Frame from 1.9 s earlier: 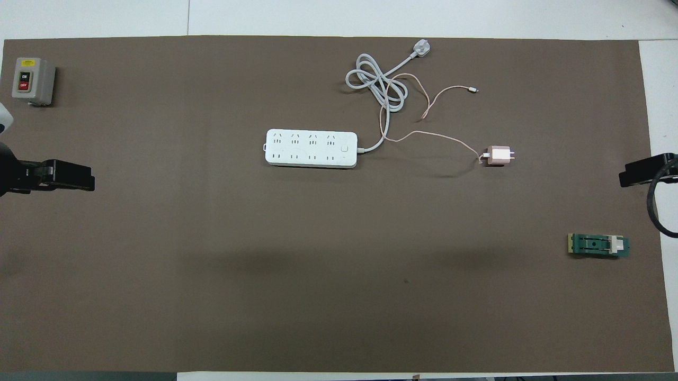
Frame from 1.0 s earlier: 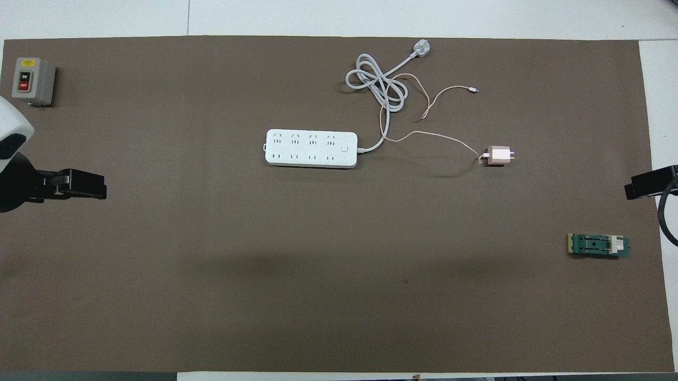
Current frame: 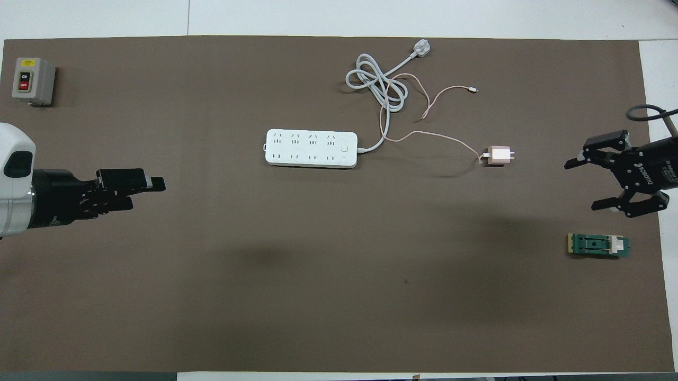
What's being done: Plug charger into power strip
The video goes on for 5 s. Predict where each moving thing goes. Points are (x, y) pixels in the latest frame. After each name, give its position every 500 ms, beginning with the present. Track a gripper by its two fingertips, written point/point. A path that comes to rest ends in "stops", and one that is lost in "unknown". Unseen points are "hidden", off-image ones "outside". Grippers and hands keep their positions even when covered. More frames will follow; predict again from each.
pink charger with cable: (499, 156) (499, 156) (499, 156) (499, 156) (499, 156) (499, 156) (498, 160) (495, 158) (469, 143) (433, 145) (400, 151)
robot's left gripper: (161, 183)/(131, 201) (200, 149)/(190, 169) (228, 149)/(230, 170) (261, 145)/(272, 170) (262, 145)/(274, 168) (280, 146)/(293, 172) (320, 141)/(329, 166) (331, 129)/(335, 146) (338, 140)/(338, 148) stops
robot's right gripper: (591, 204)/(566, 165) (548, 196)/(534, 156) (522, 190)/(514, 152) (518, 183)/(513, 146) (509, 180)/(505, 144) (502, 177)/(499, 142) (494, 170)/(493, 151) (492, 169)/(490, 149) (465, 155)/(462, 133) (430, 159)/(426, 135) (399, 167)/(394, 143)

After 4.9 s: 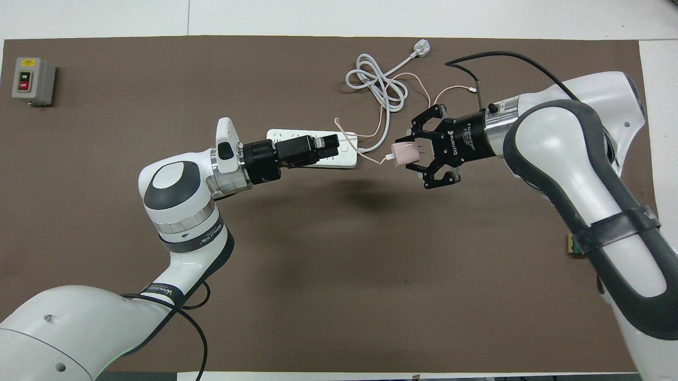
pink charger with cable: (405, 152) (370, 144) (351, 145) (344, 148) (341, 147) (340, 146) (335, 141) (320, 136) (257, 163) (196, 185) (164, 183)
robot's left gripper: (336, 139)/(336, 147) (334, 137)/(334, 146) (333, 136)/(333, 145) (336, 138)/(335, 146) (340, 138)/(339, 144) (340, 139)/(340, 142) (340, 139)/(339, 141) (323, 124)/(319, 128) (264, 151)/(255, 158) (199, 177)/(187, 187) (161, 171)/(150, 185)
robot's right gripper: (404, 167)/(399, 143) (366, 157)/(363, 132) (348, 157)/(346, 132) (341, 162)/(338, 137) (340, 162)/(338, 136) (339, 161)/(337, 134) (356, 155)/(356, 107) (403, 139)/(403, 89) (458, 156)/(444, 105) (503, 168)/(467, 132) (562, 155)/(511, 153)

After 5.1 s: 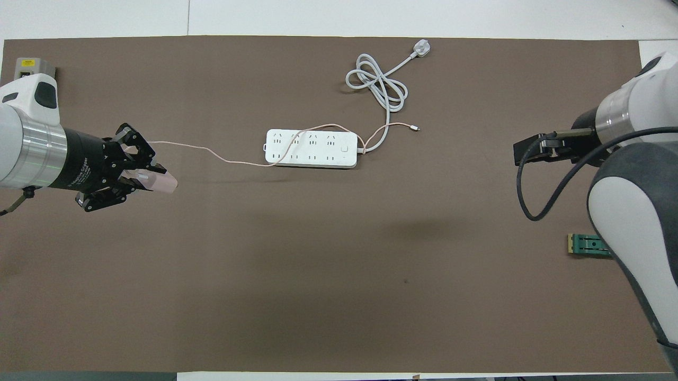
pink charger with cable: (160, 182) (171, 179) (168, 190) (170, 193) (111, 204) (27, 208) (89, 163) (180, 157) (243, 165) (267, 160) (276, 157)
robot's left gripper: (160, 169)/(151, 184) (167, 167)/(162, 184) (163, 181)/(161, 198) (164, 186)/(163, 202) (101, 198)/(99, 213) (14, 204)/(10, 219) (75, 158)/(77, 173) (172, 150)/(174, 165) (238, 160)/(239, 174) (260, 153)/(261, 166) (273, 148)/(273, 162)
robot's right gripper: (570, 156)/(518, 157) (634, 170)/(577, 181) (662, 183)/(601, 193) (662, 184)/(601, 193) (662, 183)/(601, 193) (662, 183)/(601, 193) (657, 183)/(596, 193) stops

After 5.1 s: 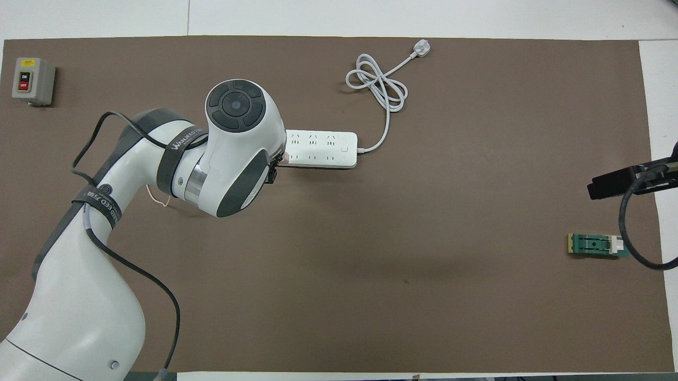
pink charger with cable: (279, 157) (273, 155) (261, 155) (266, 156) (273, 152) stops
robot's left gripper: (274, 149)/(273, 162) (268, 150)/(266, 163) (256, 147)/(255, 160) (261, 147)/(260, 159) (268, 143)/(267, 155) (276, 146)/(275, 158) stops

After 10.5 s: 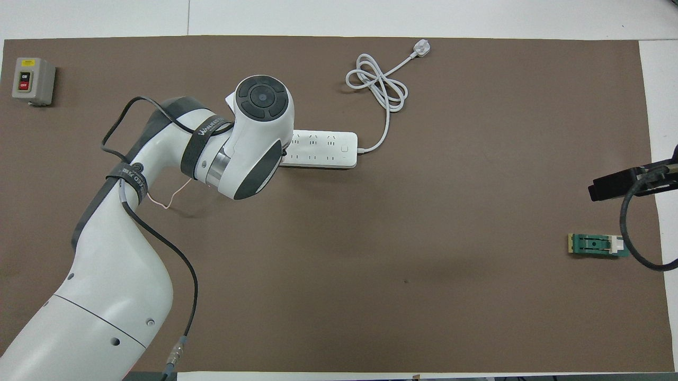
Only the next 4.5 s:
robot's left gripper: (272, 147)/(270, 159) (261, 130)/(254, 164) (251, 120)/(242, 159) (213, 119)/(194, 161) (131, 119)/(96, 159) (76, 127)/(32, 161) (70, 137)/(16, 158) (20, 172)/outside (2, 174)/outside (25, 174)/outside

